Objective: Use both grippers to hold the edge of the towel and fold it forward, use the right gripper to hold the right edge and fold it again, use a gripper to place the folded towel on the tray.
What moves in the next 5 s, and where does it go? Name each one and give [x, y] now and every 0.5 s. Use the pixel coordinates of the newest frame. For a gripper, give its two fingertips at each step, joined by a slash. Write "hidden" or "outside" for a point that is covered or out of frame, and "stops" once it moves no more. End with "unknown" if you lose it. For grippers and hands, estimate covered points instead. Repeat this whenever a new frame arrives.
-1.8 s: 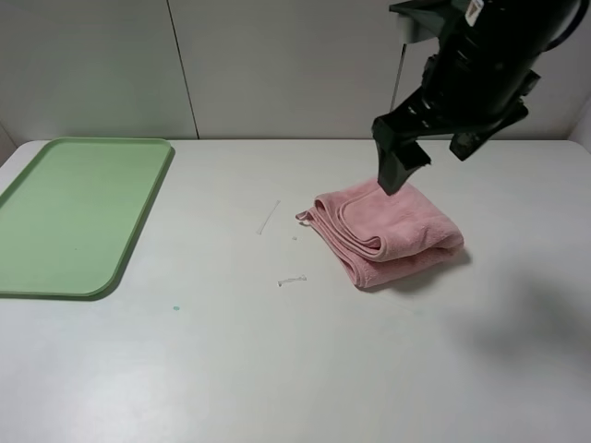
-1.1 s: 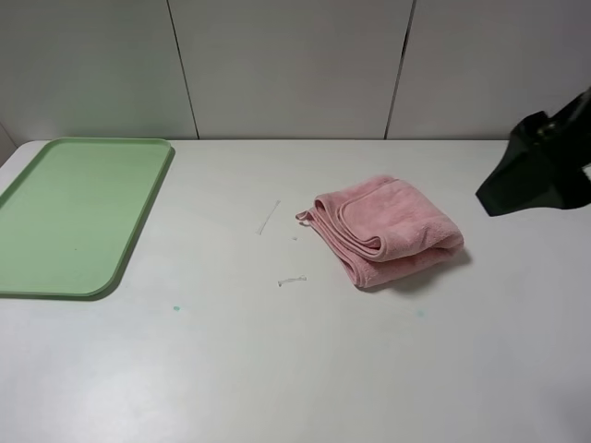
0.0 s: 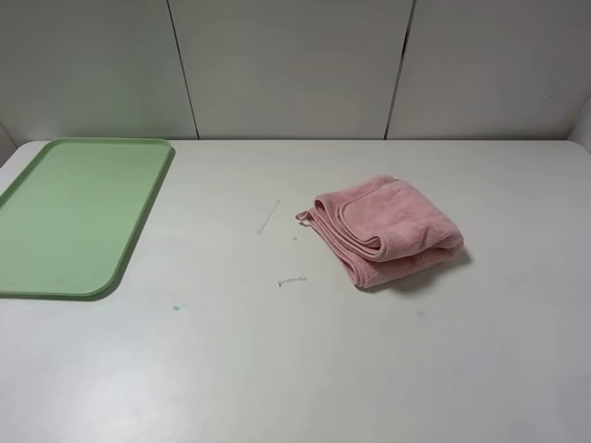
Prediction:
left gripper: outside outside outside outside outside [6, 120]/[99, 121] [145, 150]/[227, 150] [268, 189]/[347, 192] [290, 226]/[365, 222] [299, 243]/[369, 232] [317, 251]/[381, 233]

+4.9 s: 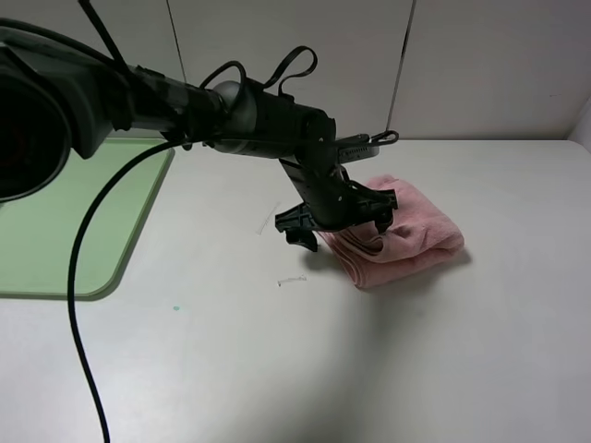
folded pink towel: [388, 232] [390, 233] [393, 234] [378, 228] [352, 219] [316, 222] [262, 194] [201, 168] [135, 162] [93, 167] [76, 177]
left gripper: [315, 251]/[381, 233] [329, 251]/[381, 233] [349, 246]/[362, 242] [336, 232]/[350, 229] [314, 207]/[329, 208] [279, 199]/[295, 203] [227, 169]/[245, 174] [162, 144]/[184, 148] [92, 139]/[117, 142] [47, 150]/[69, 149] [25, 150]/[67, 148]

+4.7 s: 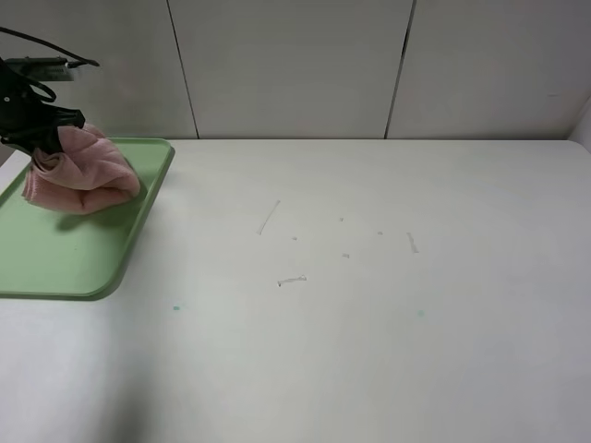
folded pink towel: [80, 173] [73, 179] stops
left gripper: [34, 156]/[55, 154] [20, 147]/[74, 144] [6, 134]/[74, 130] [0, 112]/[47, 106] outside outside outside outside outside outside outside

